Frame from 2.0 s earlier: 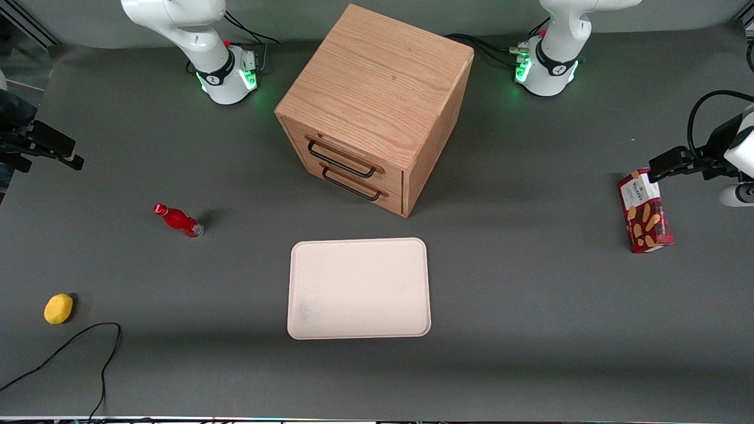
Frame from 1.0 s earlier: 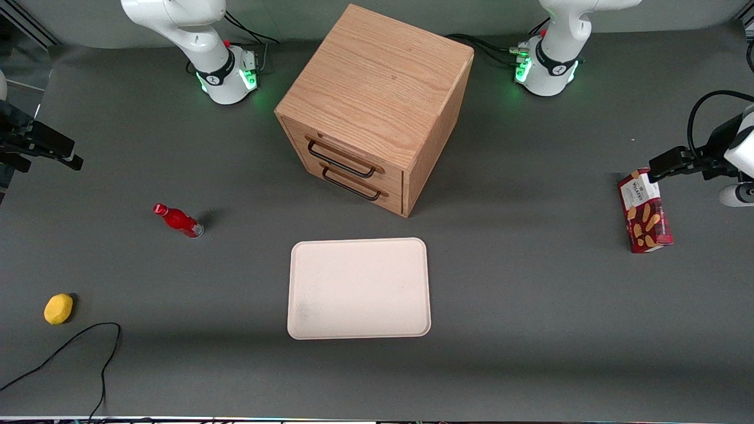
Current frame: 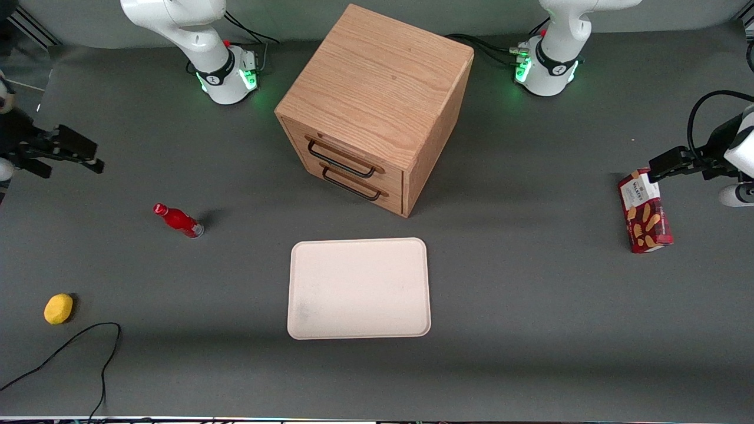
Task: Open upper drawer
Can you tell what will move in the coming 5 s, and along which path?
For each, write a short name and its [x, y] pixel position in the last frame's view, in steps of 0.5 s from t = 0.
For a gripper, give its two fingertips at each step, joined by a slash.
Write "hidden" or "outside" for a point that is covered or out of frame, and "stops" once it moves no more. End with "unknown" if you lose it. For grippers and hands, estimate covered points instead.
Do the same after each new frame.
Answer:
gripper: [52, 174]/[100, 169] [129, 186]/[177, 172] [195, 178]/[241, 158] [244, 170]/[284, 143] [264, 179]/[298, 149] [284, 187]/[315, 155] [294, 184]/[321, 151] [302, 175]/[327, 139] [304, 176]/[326, 140] [307, 183]/[328, 149] [311, 187]/[332, 153]

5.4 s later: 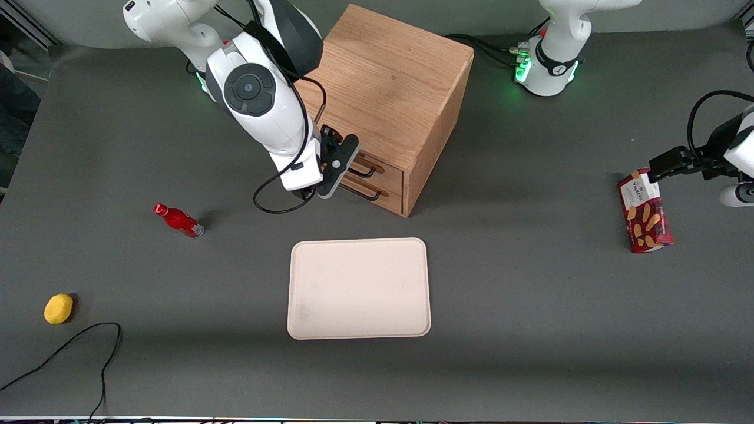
wooden upper drawer with black handle: [366, 120] [366, 120] [366, 120] [366, 120] [366, 120] [366, 120] [364, 124] [359, 131] [357, 136] [354, 140] [349, 148]
gripper: [315, 190]/[336, 157] [316, 194]/[337, 162] [320, 195]/[339, 163] [320, 196]/[339, 163] [320, 197]/[339, 166] [321, 198]/[339, 167] [317, 206]/[336, 175] [312, 214]/[332, 183] [307, 219]/[327, 188] [301, 222]/[322, 191] [298, 235]/[319, 204]

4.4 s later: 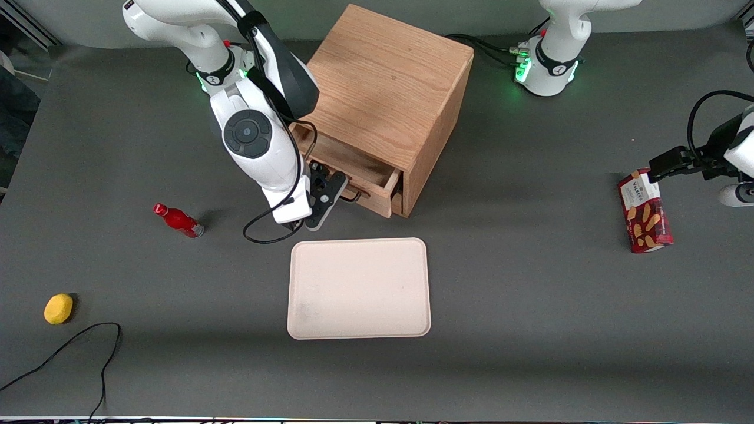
wooden upper drawer with black handle: [355, 139] [350, 147] [345, 154] [341, 161] [337, 167] [333, 173] [330, 178] [328, 183] [324, 190] [321, 194] [319, 196]
gripper: [302, 221]/[322, 189] [298, 233]/[319, 202] [292, 242]/[314, 211] [286, 247]/[308, 215] [278, 257]/[300, 224] [274, 263]/[296, 231] [269, 270]/[291, 237] [265, 272]/[289, 240] [260, 280]/[284, 248] [256, 286]/[281, 254] [256, 293]/[281, 261]

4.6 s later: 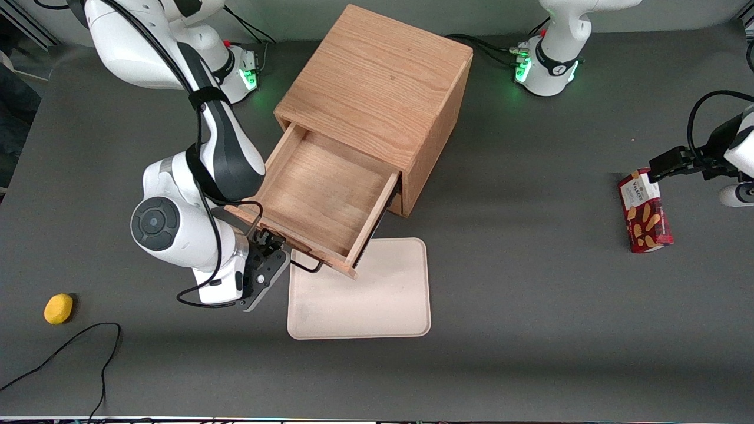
gripper: [256, 286]/[281, 254] [256, 294]/[281, 262] [255, 294]/[280, 262] [250, 293]/[275, 261] [226, 287]/[255, 253] [205, 264]/[237, 228] [163, 235]/[201, 202] [97, 198]/[144, 176] [41, 170]/[88, 157] [43, 160]/[91, 152] [38, 179]/[85, 174]

